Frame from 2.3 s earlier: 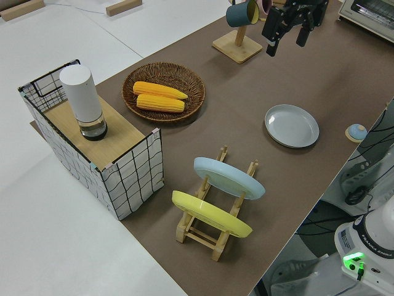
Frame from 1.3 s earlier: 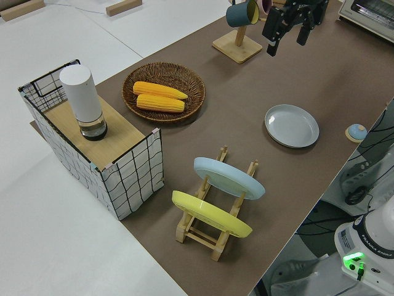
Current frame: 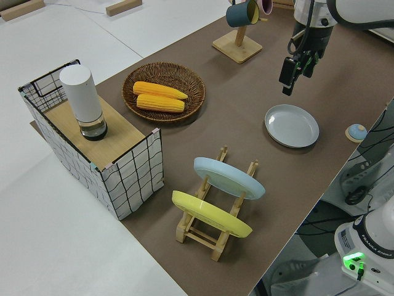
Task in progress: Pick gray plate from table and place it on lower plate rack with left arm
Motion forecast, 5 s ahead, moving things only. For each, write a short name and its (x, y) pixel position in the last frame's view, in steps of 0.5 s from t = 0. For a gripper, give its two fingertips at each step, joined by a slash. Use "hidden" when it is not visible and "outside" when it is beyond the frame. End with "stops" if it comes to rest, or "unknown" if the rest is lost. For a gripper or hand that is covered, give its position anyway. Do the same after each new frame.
gray plate: (292, 126) (292, 126) (292, 126) (292, 126) (292, 126) (292, 126) (293, 125) (294, 125) (296, 125) (298, 125) (302, 118)
robot gripper: (286, 94)/(307, 76) (285, 110)/(304, 93) (283, 126)/(301, 110) (281, 135)/(298, 120) (277, 140)/(294, 125) (274, 145)/(290, 129) (275, 144)/(289, 130) (276, 142)/(288, 130) (277, 142)/(285, 133) (278, 141)/(282, 135) (282, 133)/(285, 129)

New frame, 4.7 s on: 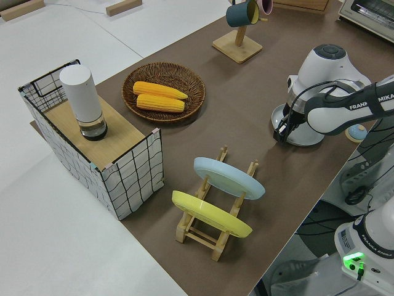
gray plate: (299, 125) (304, 115) (301, 111) (296, 108) (292, 107) (288, 109) (284, 110) (275, 118) (264, 127) (254, 133) (246, 140)
robot gripper: (278, 141)/(281, 136) (283, 130)/(286, 125) (282, 124)/(285, 119) (279, 119)/(282, 115) (278, 114)/(280, 110) (280, 109)/(282, 105) (282, 103)/(284, 101) (280, 110)/(281, 107) (274, 121)/(275, 118) (267, 129)/(267, 126) (260, 137)/(260, 134)

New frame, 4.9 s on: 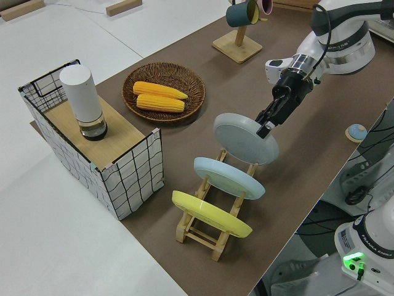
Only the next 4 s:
gray plate: (246, 139) (245, 146) (243, 150) stops
robot gripper: (260, 136)/(260, 133) (259, 144)/(259, 140) (260, 146)/(255, 143) (264, 142)/(251, 143) (268, 121)/(252, 128) (269, 76)/(260, 86) (279, 55)/(284, 56) (289, 35)/(308, 27) (287, 30)/(313, 21)

